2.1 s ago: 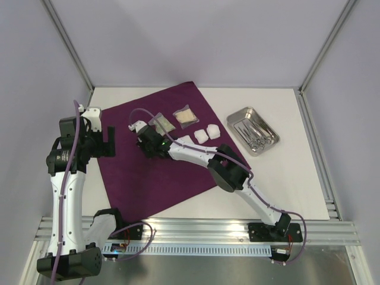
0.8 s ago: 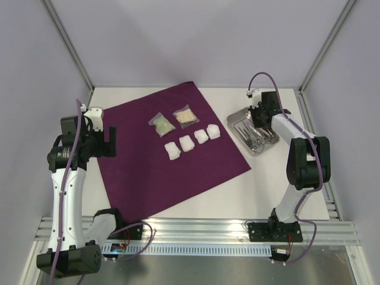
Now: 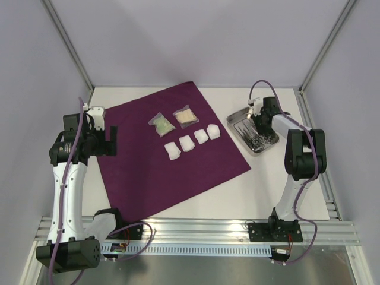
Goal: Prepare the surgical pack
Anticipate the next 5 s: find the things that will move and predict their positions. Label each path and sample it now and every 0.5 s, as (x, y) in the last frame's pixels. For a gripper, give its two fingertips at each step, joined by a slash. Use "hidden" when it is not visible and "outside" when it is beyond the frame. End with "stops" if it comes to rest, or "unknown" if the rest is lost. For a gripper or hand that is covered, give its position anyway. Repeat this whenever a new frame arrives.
white gauze pad: (172, 151) (172, 151) (172, 151) (172, 151) (173, 151) (174, 151) (179, 148) (186, 143) stops
robot's left gripper: (93, 147)/(116, 148) (95, 146)/(117, 147) (136, 140)/(149, 142) (159, 144)/(171, 143) (164, 146)/(172, 146) (173, 149)/(174, 149) (173, 143)/(173, 143) (185, 140)/(185, 140) stops
robot's right gripper: (259, 132)/(260, 132) (255, 117)/(267, 113) (238, 121)/(250, 121) (227, 132)/(238, 132) (225, 135)/(235, 135) (225, 135)/(236, 135) (225, 135)/(236, 135) (221, 136)/(232, 136) (205, 139)/(215, 138) (188, 138)/(197, 137) (187, 142)/(192, 143)

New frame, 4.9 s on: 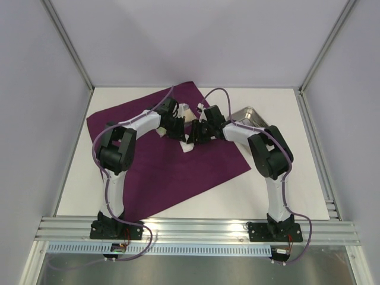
white gauze pad: (187, 144) (186, 143) (185, 143) (185, 129) (237, 114) (239, 121) (239, 125) stops
white gauze pad: (186, 143) (186, 143) (185, 143) (185, 130) (237, 115) (239, 121) (239, 125) stops
robot's left gripper: (185, 141)/(185, 141) (182, 140)/(185, 140) (167, 130)/(176, 131) (157, 126)/(166, 128) (155, 127)/(165, 130) (155, 130)/(165, 132) (155, 131)/(165, 134) (156, 131)/(165, 133) (156, 131)/(166, 134) (144, 132)/(154, 135) (139, 135)/(149, 138)
robot's right gripper: (187, 142)/(192, 143) (188, 143)/(188, 143) (187, 143)/(188, 143) (188, 128)/(189, 128) (241, 114)/(241, 114) (243, 122)/(244, 122) (242, 125)/(243, 125) (241, 126)/(245, 126) (245, 119)/(253, 119) (212, 118)/(217, 118) (205, 131)/(209, 132)

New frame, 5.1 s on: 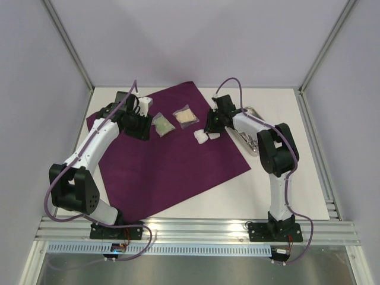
white gauze pad: (201, 136) (200, 137) (200, 137) (205, 133) (209, 130) (212, 130) stops
robot's right gripper: (205, 131)/(208, 132) (202, 135)/(207, 135) (201, 137)/(201, 137) (210, 121)/(210, 121) (212, 127)/(212, 127) (215, 129)/(216, 129) (214, 132)/(219, 132) (218, 130)/(224, 131) (215, 132)/(219, 133) (213, 132)/(217, 133) (214, 132)/(214, 132)

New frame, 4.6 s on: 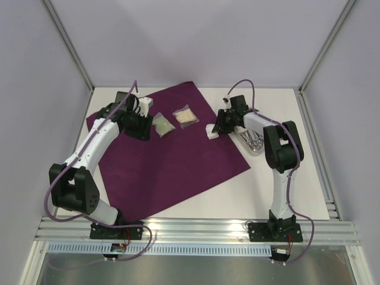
white gauze pad: (212, 131) (211, 131) (220, 119) (250, 113) (250, 117) (249, 120) (249, 120) (249, 120) (249, 120) hidden (249, 120)
white gauze pad: (212, 132) (211, 132) (220, 119) (250, 114) (250, 117) (249, 120) (249, 120) (249, 120) (249, 120) hidden (249, 120)
green plastic packet: (161, 125) (161, 125) (161, 125) (161, 125) (161, 125) (161, 125) (161, 125) (161, 125) (161, 124) (157, 126) (148, 132)
robot's left gripper: (140, 135)/(150, 139) (140, 135)/(150, 139) (140, 136)/(150, 139) (140, 136)/(150, 139) (140, 138)/(150, 142) (140, 138)/(150, 142) (140, 138)/(150, 141) (142, 123)/(156, 127) (155, 121)/(162, 124) (155, 125)/(155, 125) (146, 129)/(146, 129)
robot's right gripper: (213, 132)/(216, 132) (213, 131)/(213, 131) (226, 117)/(226, 117) (252, 114)/(252, 114) (253, 120)/(253, 120) (250, 120)/(252, 120) (251, 120)/(258, 119) (254, 105)/(263, 104) (240, 120)/(250, 119) (215, 119)/(227, 117) (159, 135)/(172, 128)

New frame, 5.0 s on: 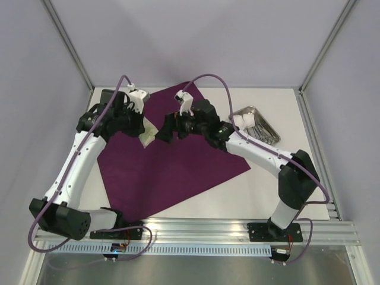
green plastic packet: (147, 132) (144, 141) (214, 127) (256, 129) (254, 131) (252, 133) stops
beige plastic packet: hidden hidden (186, 116) (186, 116) (186, 116) (186, 116) (186, 116) (186, 116) (184, 116) (180, 114) (191, 103)
robot's left gripper: (145, 130)/(145, 130) (141, 139)/(141, 139) (120, 138)/(140, 148) (119, 144)/(138, 154) (121, 142)/(140, 152) (121, 142)/(140, 152) (121, 139)/(141, 149) (121, 144)/(140, 153) stops
robot's right gripper: (156, 136)/(169, 129) (146, 141)/(146, 141) (205, 130)/(205, 130) (258, 131)/(258, 131) (254, 133)/(254, 133) (253, 127)/(258, 137) (257, 121)/(261, 127) (203, 97)/(212, 97) (190, 115)/(199, 115) (187, 118)/(188, 118) (189, 113)/(189, 113)

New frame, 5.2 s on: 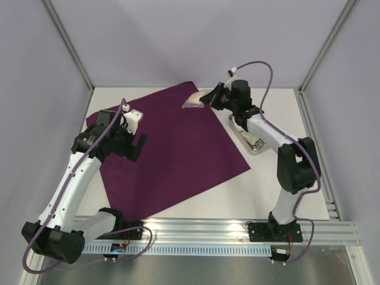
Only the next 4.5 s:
beige plastic packet: (195, 99) (247, 125) (255, 135) (259, 139) (261, 141) (261, 141) (261, 141) (259, 142) (258, 141) (253, 141)
steel tray: (254, 130) (254, 130) (254, 130) (254, 130) (254, 130) (254, 130) (254, 131) (252, 131) (251, 131) (246, 130)
robot's right gripper: (201, 99)/(201, 99) (256, 123)/(256, 123) (257, 138)/(257, 138) (258, 138)/(266, 146) (250, 127)/(254, 128) (244, 139)/(248, 138) (243, 143)/(245, 142) (241, 143)/(242, 143) (241, 142)/(241, 142) (237, 143)/(237, 143)

